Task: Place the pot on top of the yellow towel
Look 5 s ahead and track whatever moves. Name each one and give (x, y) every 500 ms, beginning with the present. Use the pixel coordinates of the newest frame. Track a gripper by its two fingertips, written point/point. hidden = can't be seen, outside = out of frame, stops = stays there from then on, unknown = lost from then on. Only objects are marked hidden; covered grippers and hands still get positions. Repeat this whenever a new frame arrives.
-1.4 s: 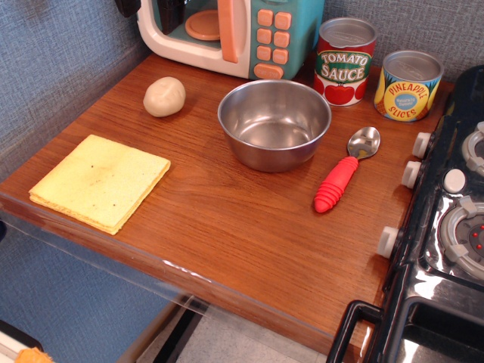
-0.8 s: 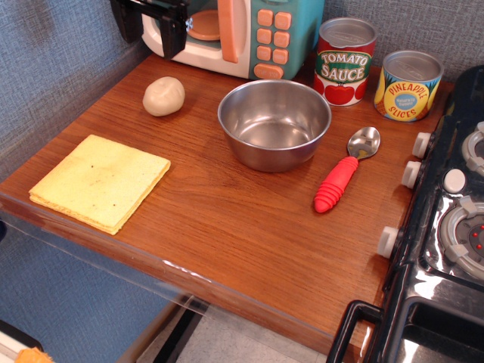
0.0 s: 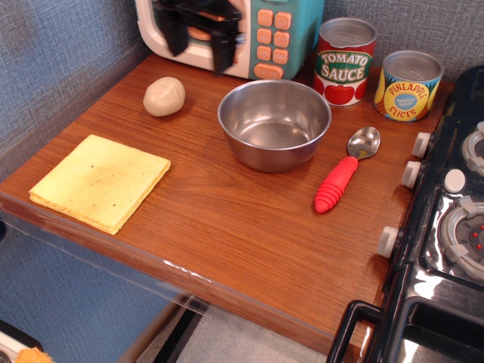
silver metal pot: (275, 125) (275, 125) (275, 125) (275, 125) (265, 121) (254, 117) (253, 100) (189, 48) (108, 79) (69, 117) (59, 138)
black robot gripper: (178, 54)/(222, 73) (227, 84)/(272, 108) (264, 108)/(308, 136) (283, 123)/(325, 152) (283, 128)/(314, 149) (279, 131)/(297, 142) (282, 107)/(292, 111) (217, 41)/(226, 45) (134, 78)/(142, 81) (94, 122)/(102, 126) (84, 148)/(92, 152)

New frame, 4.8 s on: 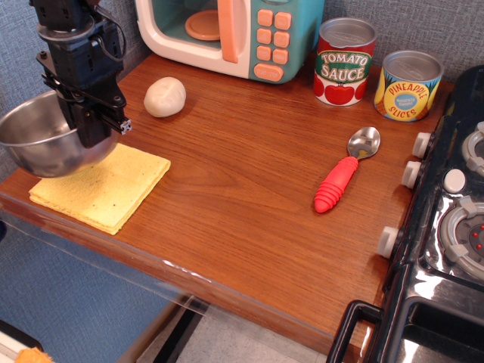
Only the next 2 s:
silver metal pot: (59, 132) (61, 144) (72, 145) (78, 149) (83, 154)
black robot gripper: (84, 141)/(92, 146) (87, 154)/(95, 159) (100, 147)/(114, 155) (109, 129)/(137, 145) (118, 110)/(160, 134)

